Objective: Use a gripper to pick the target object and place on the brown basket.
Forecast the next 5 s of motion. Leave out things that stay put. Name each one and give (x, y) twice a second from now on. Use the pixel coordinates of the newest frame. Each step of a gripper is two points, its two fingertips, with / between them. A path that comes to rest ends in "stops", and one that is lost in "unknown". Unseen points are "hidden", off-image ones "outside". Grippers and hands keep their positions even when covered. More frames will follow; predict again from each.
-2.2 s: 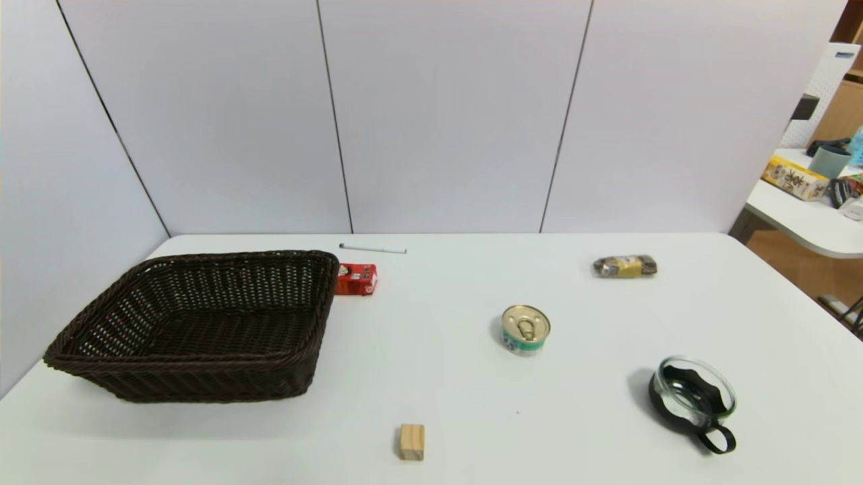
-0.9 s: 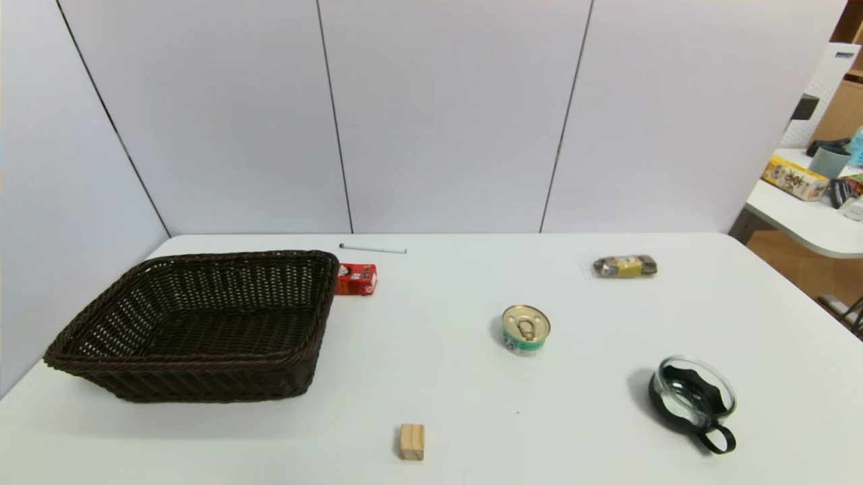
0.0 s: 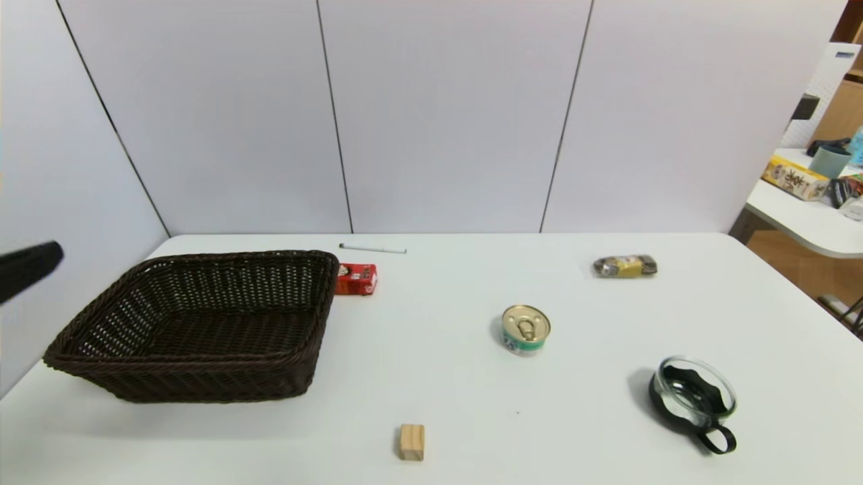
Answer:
robot's left gripper: outside/(23, 235) (160, 220)/(189, 336) (320, 266)/(341, 395) (385, 350)/(391, 483) (404, 374)/outside (423, 379)/(427, 478) (412, 364)/(418, 449) (411, 371)/(415, 455) (414, 375)/(417, 458) (418, 375)/(420, 458) (421, 378)/(422, 459)

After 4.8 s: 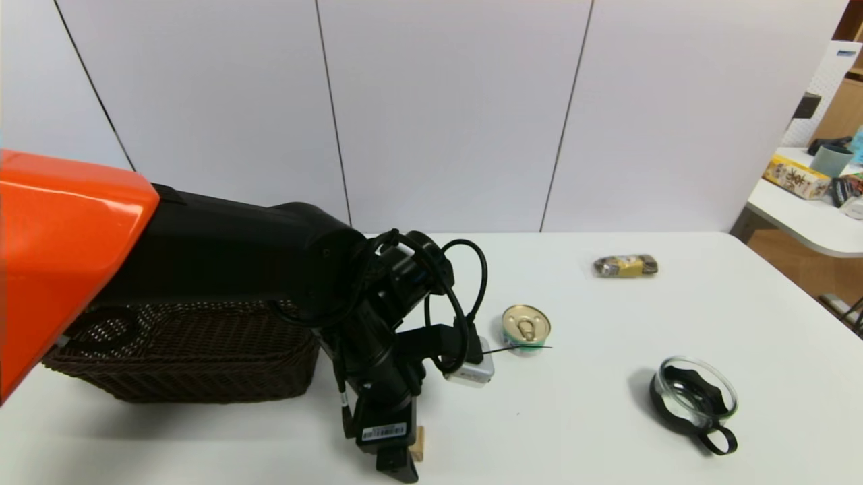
small wooden block: (413, 442) (413, 441) (413, 427) (417, 418) (417, 361) (415, 250) (338, 163) (245, 145) (194, 225) (202, 265) (218, 279)
robot's left gripper: (420, 377)/(422, 459) (423, 392)/(424, 442) (423, 408)/(424, 426) (428, 401)/(429, 419) (426, 348)/(428, 364) (419, 231)/(425, 244) (329, 133)/(338, 141) (225, 124)/(238, 128) (188, 212)/(201, 215) (195, 250)/(208, 253) (215, 268)/(227, 271)

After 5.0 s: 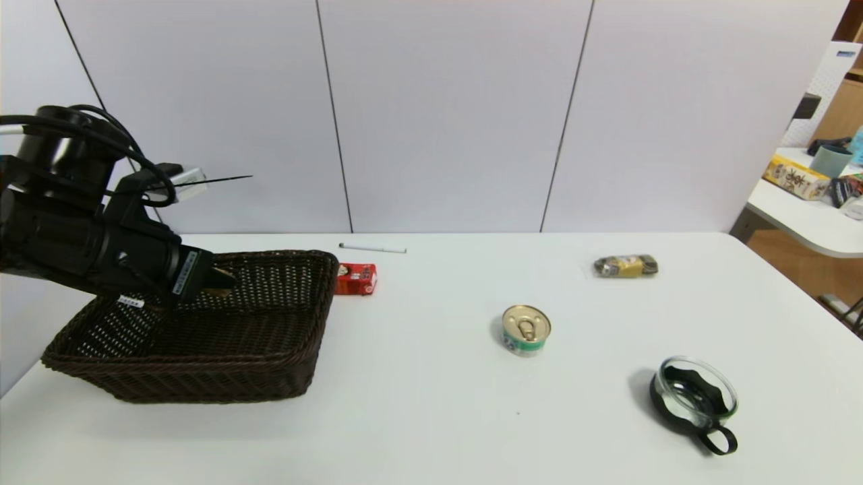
small wooden block: (218, 279) (237, 304) (246, 320) stops
robot's left gripper: (215, 268)/(227, 271) (239, 294)/(249, 297) (248, 310)/(257, 313) (247, 308)/(261, 311) (236, 300)/(270, 309) (223, 293)/(265, 303) (208, 270)/(257, 281) (167, 195)/(226, 207) (31, 116)/(118, 122) outside outside

